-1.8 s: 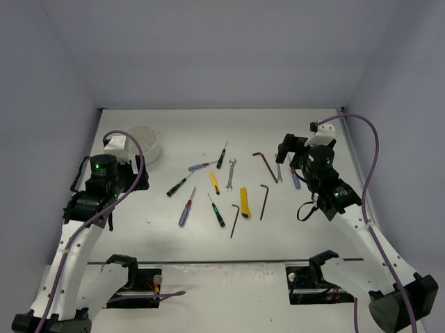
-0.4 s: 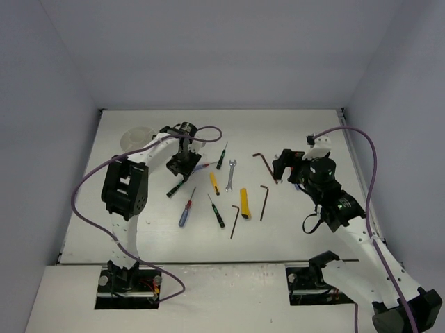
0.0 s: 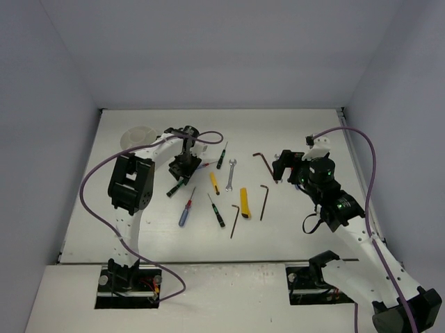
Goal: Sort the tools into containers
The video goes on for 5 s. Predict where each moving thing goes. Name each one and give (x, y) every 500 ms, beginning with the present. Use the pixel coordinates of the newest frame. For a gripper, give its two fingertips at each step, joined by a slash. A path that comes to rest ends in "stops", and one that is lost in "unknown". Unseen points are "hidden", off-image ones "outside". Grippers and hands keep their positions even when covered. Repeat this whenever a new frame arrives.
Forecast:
green and black precision screwdriver: (179, 185) (178, 188) (171, 173) hidden (122, 136) (125, 137) stops
green and black precision screwdriver: (217, 212) (217, 212) (217, 212) (217, 212) (217, 212) (217, 212) (217, 212) (217, 212) (217, 212) (217, 213) (206, 194)
small blue and red screwdriver: (202, 166) (199, 162) (196, 158) (195, 159) (195, 159) (195, 159) (195, 159) (195, 159) (195, 159) (195, 159) hidden
robot's left gripper: (178, 181)/(186, 185) (182, 183)/(184, 184) (171, 163)/(174, 164) (111, 121)/(115, 119) (116, 118)/(119, 117) (121, 127)/(127, 126) (113, 129)/(129, 123) (184, 172)/(201, 168) (209, 205)/(222, 200) (216, 207)/(221, 205) (203, 191)/(207, 191)
robot's right gripper: (273, 163)/(300, 163) (273, 163)/(300, 163) (273, 163)/(300, 163) (272, 163)/(298, 163) (270, 166)/(296, 165) (269, 166)/(295, 165) (267, 168)/(292, 166) (267, 168)/(293, 167) (267, 172)/(292, 171) stops

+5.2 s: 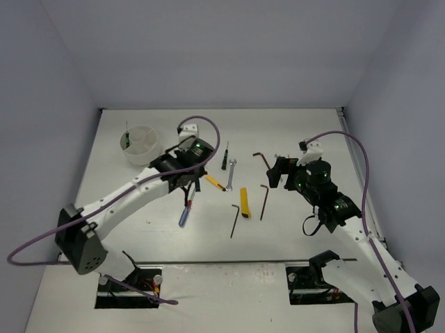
green and black precision screwdriver: (197, 179) (142, 145) (125, 133) (127, 134) (129, 135) (129, 135) (129, 135) (129, 135) (129, 135) hidden hidden
green and black precision screwdriver: (225, 157) (225, 157) (225, 157) (225, 157) (225, 157) (225, 157) (225, 157) (225, 157) (225, 157) (189, 141) (154, 124)
robot's left gripper: (191, 167)/(195, 166) (116, 119)/(119, 118) (117, 122)/(121, 122) (123, 121)/(127, 121) (118, 127)/(133, 126) (143, 99)/(162, 98) (210, 139)/(226, 142) (219, 147)/(231, 148) (221, 151)/(225, 152) (217, 150)/(220, 151) (158, 107)/(161, 107)
robot's right gripper: (267, 172)/(293, 170) (265, 173)/(290, 171) (264, 174)/(289, 172) (263, 176)/(287, 174) (263, 176)/(287, 174) (263, 175)/(288, 174) (264, 179)/(288, 178) (263, 182)/(288, 182) stops

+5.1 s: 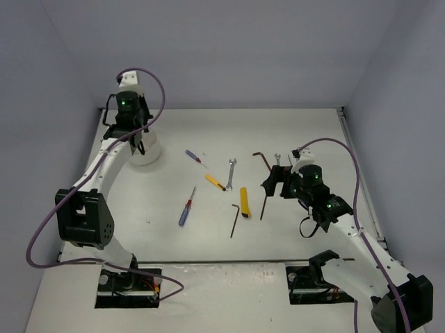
green and black precision screwdriver: hidden (129, 135) (129, 135) hidden hidden hidden (127, 144) stops
green and black precision screwdriver: (145, 123) (122, 130) (127, 135) hidden hidden hidden (127, 146) stops
blue and red screwdriver: (187, 209) (187, 209) (187, 209) (187, 209) (187, 209) (187, 209) (187, 209) (187, 209) (187, 209) (185, 201) (173, 168)
robot's left gripper: (143, 107)/(146, 107) (116, 113)/(119, 112) (121, 115)/(124, 114) (125, 125)/(127, 125) (122, 131)/(127, 131) (119, 133)/(128, 131) (129, 123)/(143, 120) (178, 188)/(193, 191) (185, 205)/(199, 208) (189, 204)/(193, 205) (174, 164)/(178, 164)

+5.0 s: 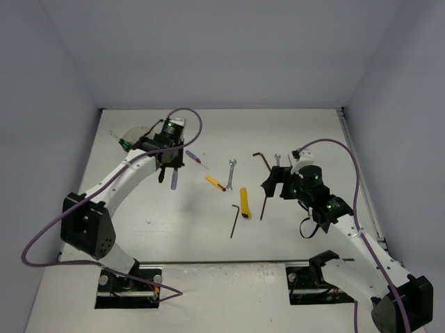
blue and red screwdriver: (175, 171) (148, 129) (151, 127) (152, 128) (151, 132) stops
small blue and red screwdriver: (195, 159) (195, 159) (195, 159) (195, 159) (195, 159) (195, 159) (195, 159) (195, 159) (195, 158) (193, 159) (173, 139)
robot's left gripper: (174, 163)/(178, 164) (143, 119)/(147, 119) (143, 109)/(146, 108) (142, 112)/(145, 111) (142, 123)/(150, 120) (144, 123)/(156, 120) (181, 125)/(192, 135) (197, 152)/(202, 164) (195, 155)/(198, 164) (196, 159)/(197, 162) (176, 139)/(179, 140)

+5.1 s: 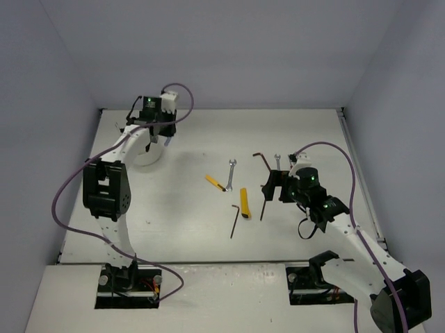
small blue and red screwdriver: (170, 136) (154, 126) (152, 129) (153, 133) (153, 134) (153, 134) (153, 134) hidden hidden (153, 134) (153, 134)
blue and red screwdriver: (294, 174) (294, 174) (294, 174) (294, 174) (294, 174) hidden (294, 174) (292, 174) (277, 167) (250, 155) (239, 158)
robot's left gripper: (172, 131)/(175, 132) (149, 109)/(153, 108) (146, 117)/(150, 116) (147, 126)/(152, 124) (144, 128)/(154, 124) (144, 115)/(163, 112) (148, 168)/(167, 168) (154, 176)/(173, 177) (183, 163)/(200, 162) (223, 148)/(239, 148) (234, 149)/(245, 149)
robot's right gripper: (262, 189)/(286, 188) (262, 189)/(286, 188) (262, 189)/(286, 188) (262, 189)/(286, 188) (263, 189)/(287, 188) (279, 168)/(301, 172) (288, 174)/(304, 178) (292, 179)/(297, 180) (265, 166)/(270, 166) (246, 166)/(250, 165) (239, 167)/(242, 165)

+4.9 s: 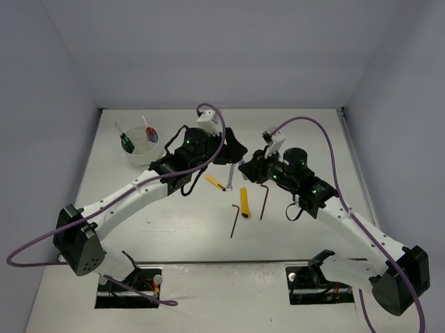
blue and red screwdriver: (239, 157) (232, 155) (190, 138) (151, 125) (150, 127) (150, 129) (148, 130) hidden hidden (147, 130) (147, 130)
robot's left gripper: (232, 149)/(246, 149) (235, 149)/(239, 149) (170, 110)/(174, 109) (146, 117)/(150, 116) (146, 120)/(150, 120) (145, 127)/(148, 126) (140, 126)/(152, 122) (139, 118)/(153, 114) (174, 140)/(192, 140) (194, 176)/(211, 176) (200, 179)/(216, 176)
robot's right gripper: (239, 167)/(243, 165) (232, 170)/(246, 162) (237, 170)/(260, 162) (239, 179)/(261, 171) (239, 179)/(261, 171) (239, 179)/(262, 172) (240, 181)/(262, 173) (241, 180)/(263, 173) (252, 179)/(273, 178) (259, 180)/(277, 181) (259, 182)/(275, 183)

